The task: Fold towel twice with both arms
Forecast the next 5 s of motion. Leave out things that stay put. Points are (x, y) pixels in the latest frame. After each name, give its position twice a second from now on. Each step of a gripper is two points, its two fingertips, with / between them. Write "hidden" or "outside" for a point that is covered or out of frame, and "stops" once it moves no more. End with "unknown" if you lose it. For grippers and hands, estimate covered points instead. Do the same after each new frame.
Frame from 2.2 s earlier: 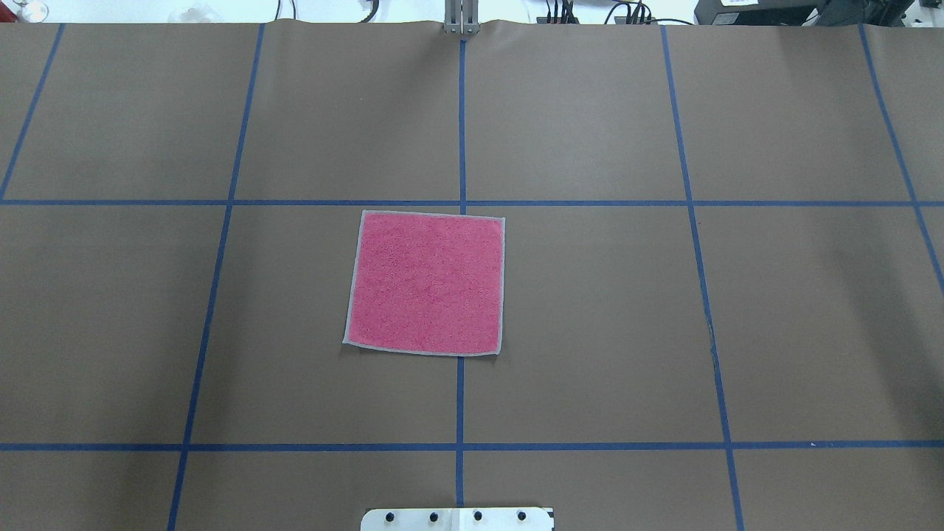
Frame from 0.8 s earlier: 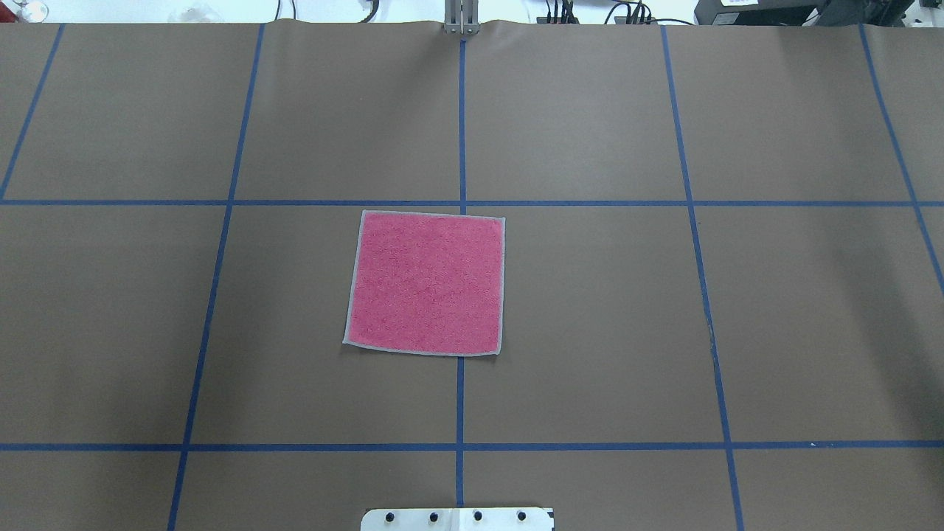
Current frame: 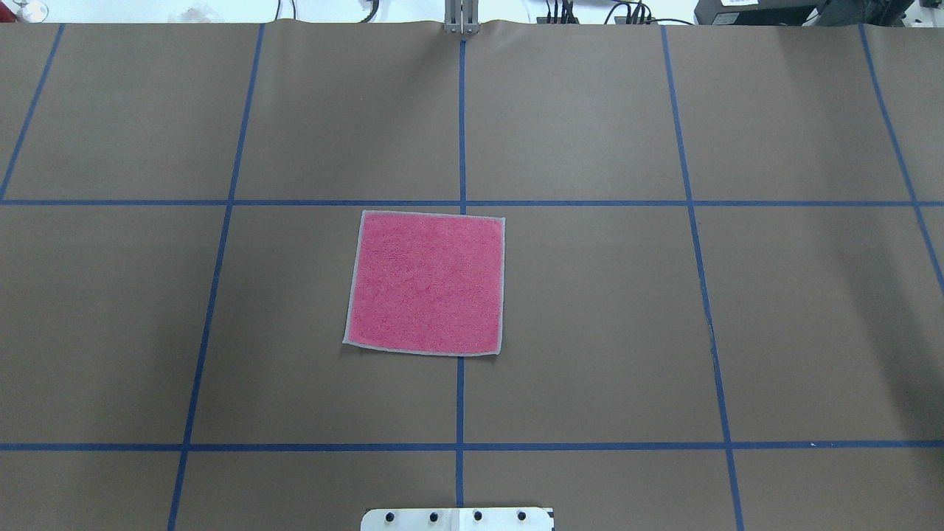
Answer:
robot's left gripper: outside outside/(26, 166) (118, 208)/(162, 203) (239, 262)/(282, 243) (313, 313)/(354, 288) (338, 328)/(377, 302) (348, 334)/(386, 309) (354, 334)/(382, 316) (357, 344)/(385, 327) (358, 346)/(378, 334) (360, 343)/(370, 337)
robot's right gripper: outside outside (826, 178)/(872, 195) (705, 225)/(746, 259) (635, 273)/(666, 314) (567, 289)/(600, 332) (541, 302)/(576, 345) stops

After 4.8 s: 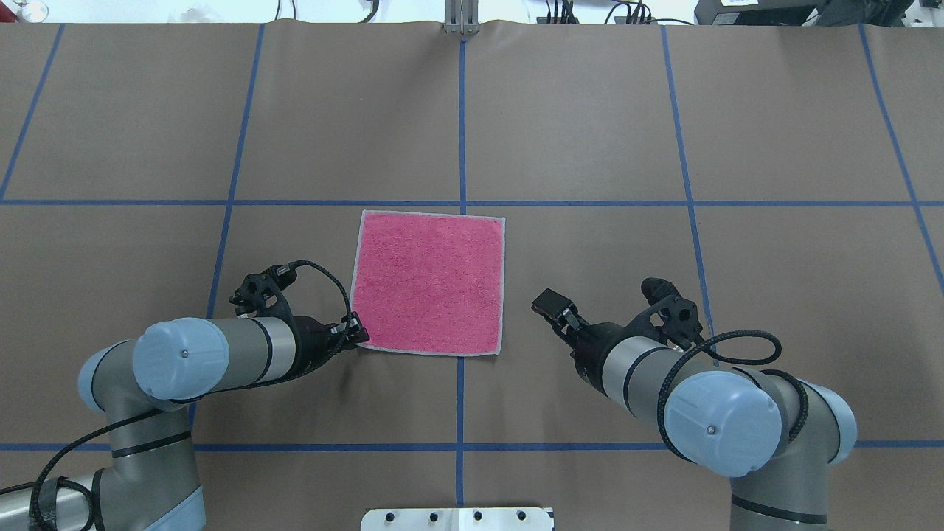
robot's right gripper: (539, 306)/(575, 348) (539, 306)/(575, 348) (539, 309)/(575, 351) (525, 320)/(560, 359) (497, 320)/(529, 359) (492, 323)/(514, 355) (486, 326)/(503, 352) (488, 328)/(501, 348) (488, 331)/(500, 349) (489, 337)/(497, 348) (499, 336)/(499, 336)

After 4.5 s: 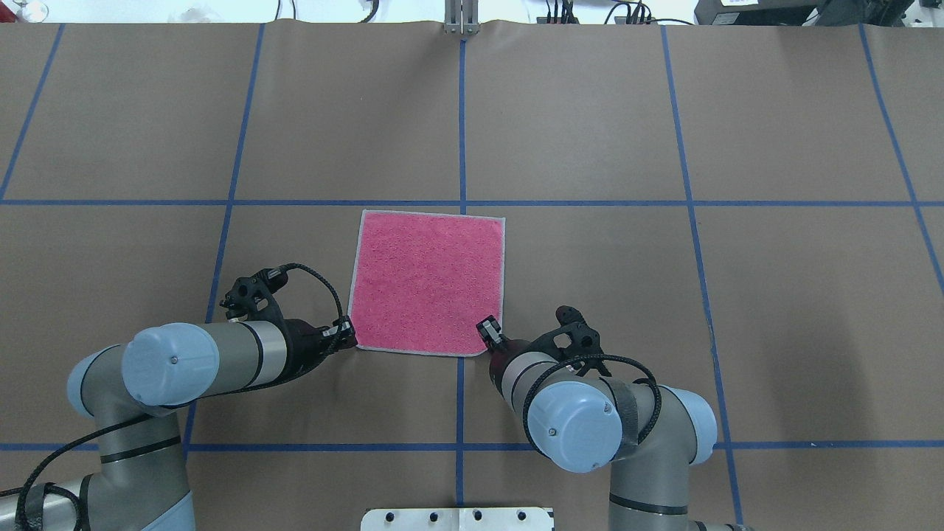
pink and gray towel: (428, 282) (437, 288) (446, 295) (450, 296) (451, 293) (451, 286) (451, 279) stops
robot's left gripper: (360, 342)/(360, 342) (365, 341)/(365, 341) (377, 340)/(377, 339) (388, 343)/(389, 343) (405, 341)/(406, 341) (401, 313)/(401, 313) (393, 288)/(393, 287) (393, 275)/(394, 275) (391, 266)/(391, 266) stops
robot's right gripper: (490, 337)/(496, 348) (500, 336)/(500, 336) (520, 331)/(520, 331) (527, 332)/(527, 332) (530, 315)/(530, 315) (525, 290)/(525, 290) (529, 286)/(529, 286) (529, 278)/(529, 278) (528, 259)/(528, 259) stops

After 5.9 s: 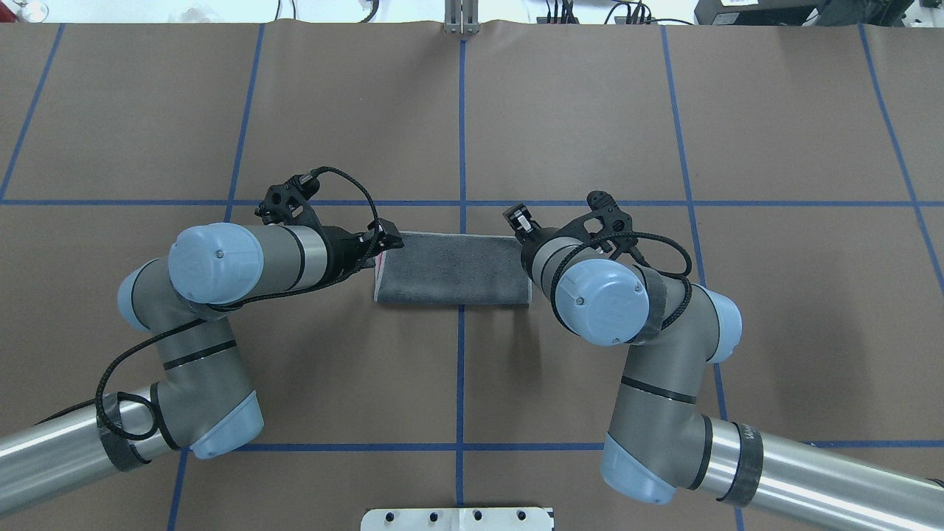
robot's left gripper: (381, 261)/(403, 245) (373, 261)/(404, 239) (356, 280)/(396, 252) (361, 293)/(401, 266) (366, 300)/(401, 277) (374, 305)/(403, 287) (379, 304)/(401, 289) (381, 303)/(400, 291) (384, 301)/(397, 292) (385, 299)/(394, 293) (385, 294)/(385, 294)
robot's right gripper: (517, 222)/(536, 249) (518, 201)/(554, 241) (569, 164)/(617, 193) (657, 129)/(714, 140) (700, 123)/(759, 126) stops

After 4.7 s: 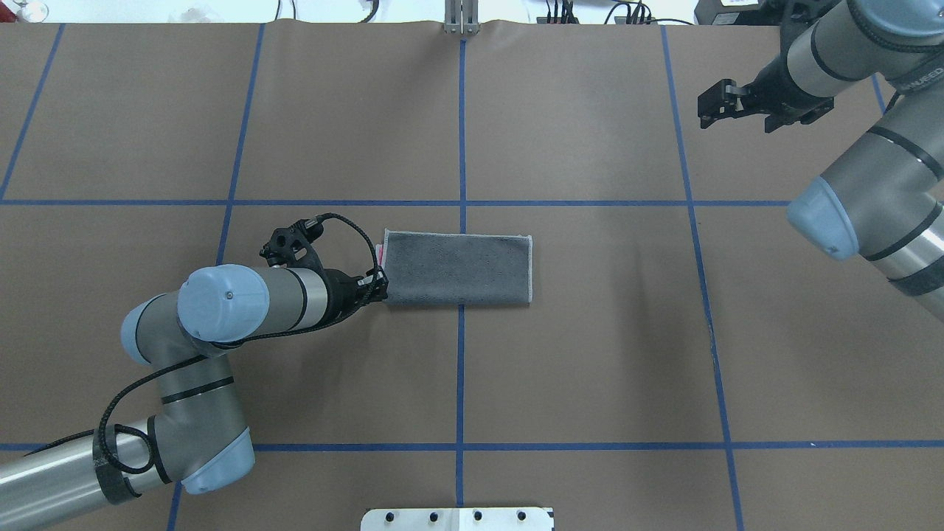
pink and gray towel: (454, 270) (441, 274) (430, 279) (431, 281) (448, 276) (465, 273) (470, 274) stops
robot's left gripper: (386, 297)/(391, 294) (378, 296)/(379, 295) (357, 299)/(358, 298) (388, 287)/(389, 287) (444, 271)/(445, 270) (490, 268)/(491, 267) (504, 276)/(505, 276) (509, 285)/(509, 285) (494, 293)/(527, 281) (455, 275)/(508, 265) (325, 249)/(382, 254)
robot's right gripper: (704, 124)/(763, 127) (706, 122)/(765, 126) (707, 121)/(766, 125) (707, 121)/(766, 124) (707, 120)/(766, 124) (707, 121)/(766, 124) (707, 121)/(766, 124) (708, 121)/(767, 125) (708, 121)/(767, 125) (724, 115)/(784, 118) (826, 125)/(889, 120)

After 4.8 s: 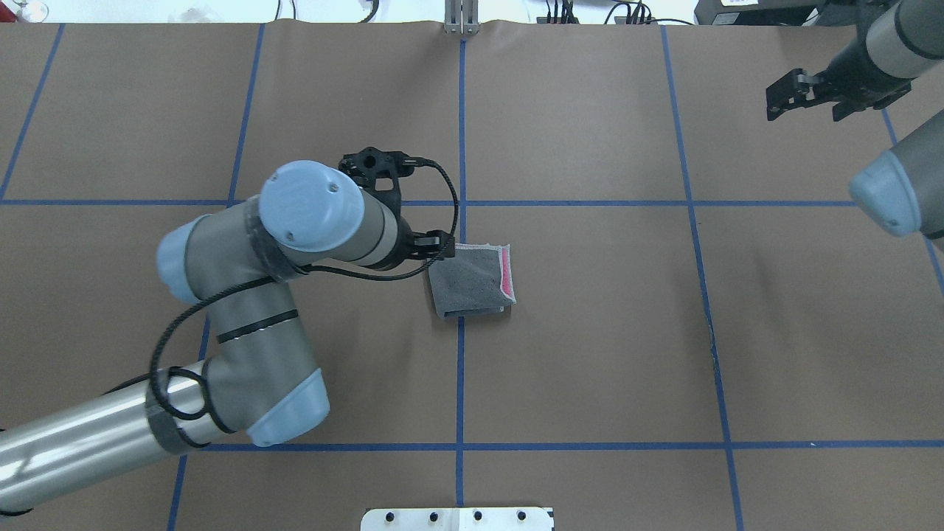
robot's left gripper: (385, 258)/(440, 256) (222, 230)/(280, 243) (47, 200)/(101, 223) outside outside outside outside outside stops
robot's right gripper: (777, 117)/(838, 116) (917, 152)/outside outside outside outside outside stops

